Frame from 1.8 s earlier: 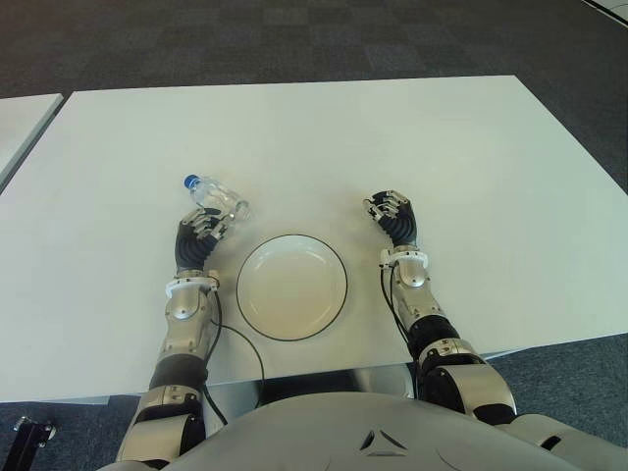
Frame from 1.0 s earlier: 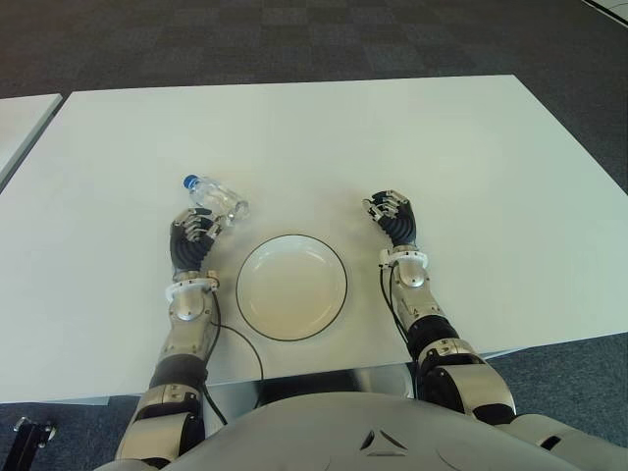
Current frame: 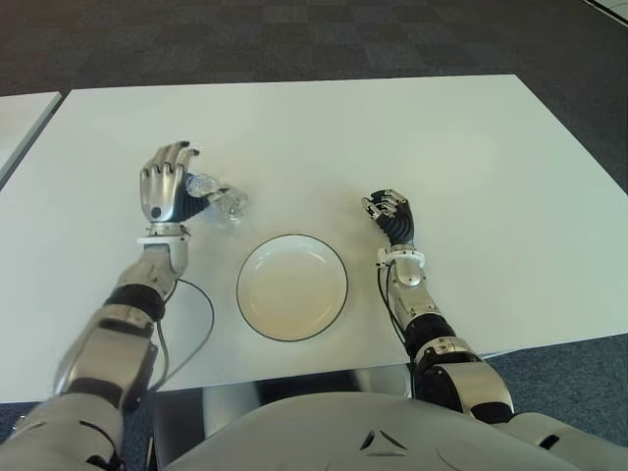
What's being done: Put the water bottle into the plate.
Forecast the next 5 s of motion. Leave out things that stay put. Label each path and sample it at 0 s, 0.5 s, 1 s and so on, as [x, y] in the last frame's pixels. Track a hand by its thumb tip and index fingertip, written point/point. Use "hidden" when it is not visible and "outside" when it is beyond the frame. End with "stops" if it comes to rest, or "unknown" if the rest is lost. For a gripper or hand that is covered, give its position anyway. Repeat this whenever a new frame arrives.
left robot hand: [229, 190]/[197, 152] [214, 134]/[169, 89] [188, 71]/[134, 23] [210, 86]/[168, 30] [214, 116]/[194, 51] [203, 153]/[200, 93] [196, 185]/[205, 131] [197, 209]/[212, 160] [203, 222]/[222, 177] [210, 225]/[233, 183] [216, 225]/[241, 184]

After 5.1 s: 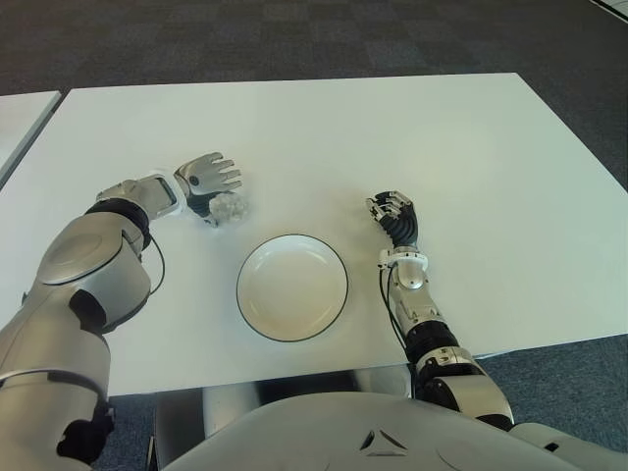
clear water bottle with blue cap: [216, 201] [218, 202] [217, 203] [215, 202] [215, 201] [223, 199] [232, 182] [247, 164] [271, 161] [296, 201] [305, 244]
left robot hand: [217, 225]/[241, 184] [221, 224]/[245, 184] [225, 219]/[236, 186] [233, 215]/[229, 191] [240, 211]/[226, 193] [245, 206]/[230, 188] [254, 188]/[237, 170] [267, 173]/[249, 153] [287, 178]/[273, 152] [304, 227]/[311, 186] [304, 275]/[330, 229]

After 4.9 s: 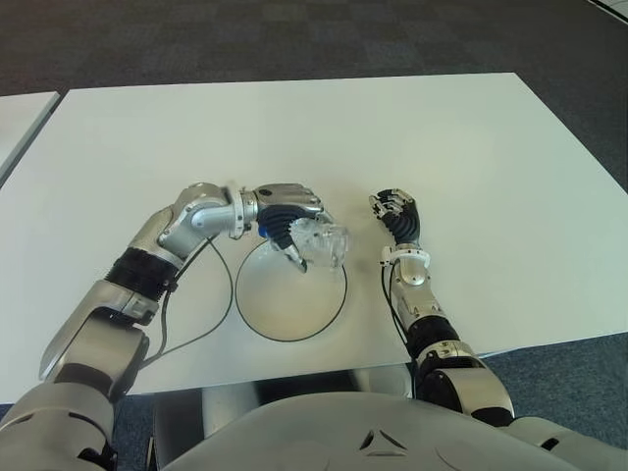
clear water bottle with blue cap: [305, 239] [305, 264] [303, 276] [303, 270] [304, 269] [301, 267] [301, 267] [301, 267] [304, 264] [305, 261] [303, 258]
white plate with dark rim: [291, 287] [291, 287] [291, 286] [291, 284] [293, 280] [290, 279] [290, 278] [290, 278] [292, 277] [293, 275] [296, 273]
left robot hand: [305, 271]/[331, 224] [300, 290]/[328, 248] [294, 296]/[327, 262] [292, 287]/[331, 259] [294, 282]/[336, 256] [289, 279]/[343, 257] [291, 281]/[347, 255] [295, 285]/[350, 253] [299, 282]/[353, 247] [301, 278]/[354, 241] [315, 259]/[362, 212]

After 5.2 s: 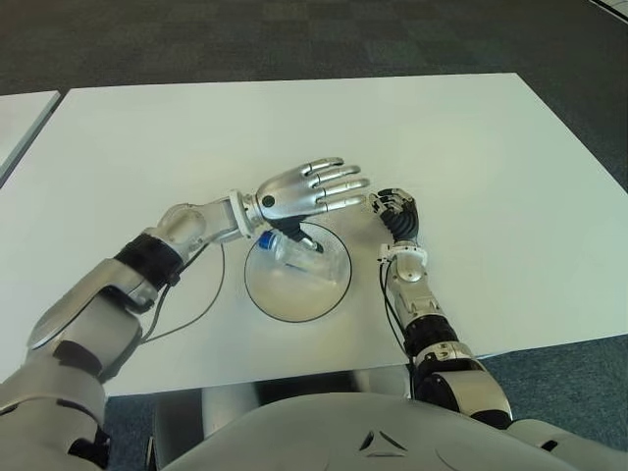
left robot hand: [322, 250]/[366, 198] [343, 174]/[364, 85] [330, 132]/[310, 21] [291, 137]/[267, 66] [253, 142]/[225, 111] [228, 156]/[201, 151] [228, 176]/[208, 176] [233, 193]/[217, 195] [242, 207]/[229, 208] [245, 215]/[234, 217] [240, 215]/[228, 217]

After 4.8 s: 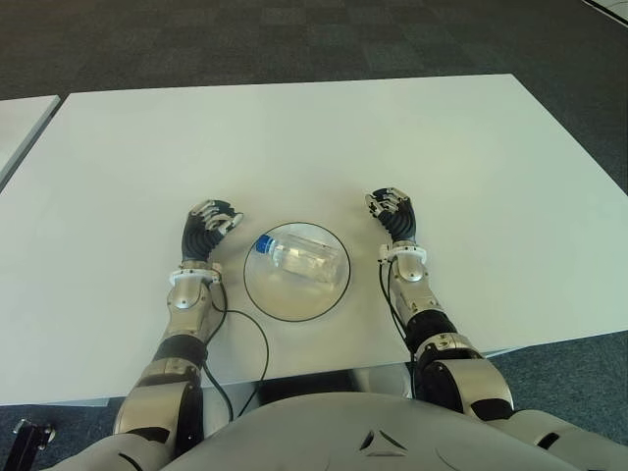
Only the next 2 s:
left robot hand: [241, 215]/[230, 217] [238, 214]/[225, 218] [236, 214]/[222, 219] stops

